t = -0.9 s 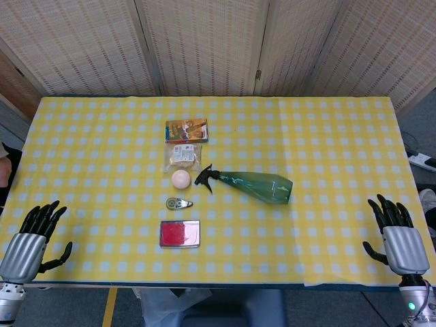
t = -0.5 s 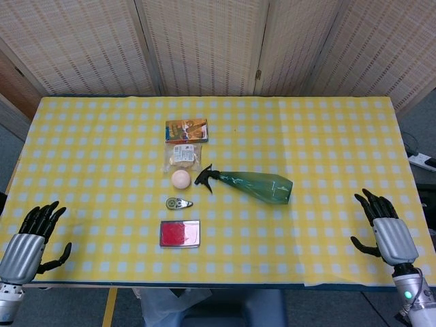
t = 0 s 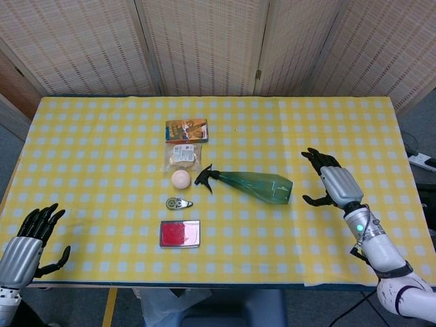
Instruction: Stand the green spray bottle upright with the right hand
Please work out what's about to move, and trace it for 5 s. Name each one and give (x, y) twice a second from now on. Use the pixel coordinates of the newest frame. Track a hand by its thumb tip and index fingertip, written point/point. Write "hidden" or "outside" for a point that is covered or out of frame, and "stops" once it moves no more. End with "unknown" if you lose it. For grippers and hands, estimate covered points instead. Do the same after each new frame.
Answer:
green spray bottle: (253, 185) (253, 185) (253, 185) (253, 185) (253, 185) (251, 187) (251, 174) (270, 173) (293, 186) (300, 192) (310, 198)
left robot hand: (69, 247)/(65, 211) (62, 247)/(57, 210) (59, 247)/(54, 210) (58, 248)/(53, 211) (56, 249)/(50, 211) (55, 249)/(49, 212) (57, 250)/(51, 213) (59, 249)/(53, 212) stops
right robot hand: (303, 196)/(302, 153) (250, 198)/(245, 159) (235, 197)/(228, 160) (240, 197)/(234, 161) (241, 197)/(236, 163) (239, 195)/(236, 168) (240, 183)/(237, 157) (263, 182)/(268, 156) (285, 194)/(296, 169) (293, 200)/(305, 176) (304, 207)/(315, 181)

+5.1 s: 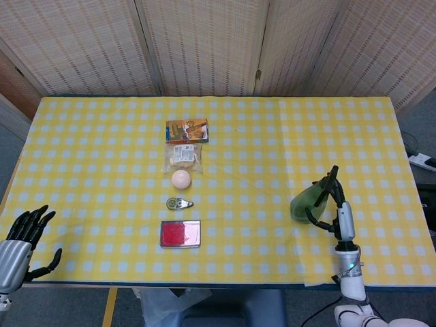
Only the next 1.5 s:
green spray bottle: (312, 200) (323, 202) (315, 204) (317, 203)
right robot hand: (307, 208)/(317, 182) (317, 213)/(332, 180) (328, 217)/(349, 183) (341, 230)/(359, 187)

